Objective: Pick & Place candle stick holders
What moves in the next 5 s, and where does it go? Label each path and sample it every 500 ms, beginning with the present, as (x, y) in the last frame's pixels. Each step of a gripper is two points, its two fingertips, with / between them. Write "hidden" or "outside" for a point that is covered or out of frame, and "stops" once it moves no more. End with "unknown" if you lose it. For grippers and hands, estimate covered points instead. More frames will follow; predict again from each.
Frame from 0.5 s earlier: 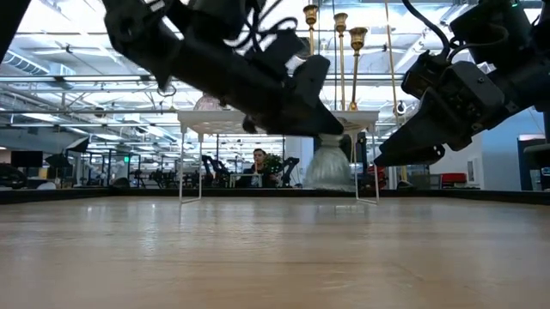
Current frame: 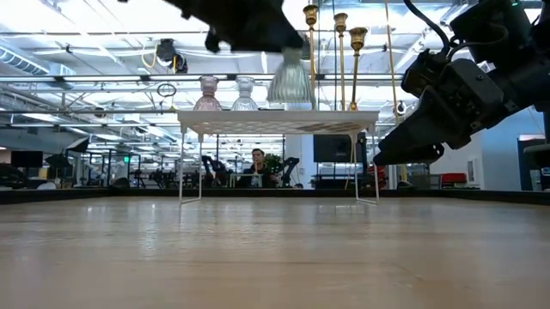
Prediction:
green glass candle holder: (291, 72) (284, 81) (277, 90) (279, 94) stops
robot's left gripper: (291, 51)/(303, 47) (284, 54)/(295, 50) (275, 72)/(286, 71) (276, 81)/(288, 79) (270, 79)/(286, 78) (267, 63)/(285, 61) outside outside (131, 27)/(131, 27) (123, 38)/(122, 38) (114, 35)/(114, 35)
robot's right gripper: (379, 144)/(376, 157) (379, 144)/(376, 157) (379, 144)/(376, 157) (379, 143)/(375, 157) (379, 144)/(376, 158) (379, 144)/(376, 158) (379, 119)/(372, 134) (397, 44)/(396, 45) (414, 60)/(413, 60) (432, 41)/(432, 41) (430, 71)/(430, 71)

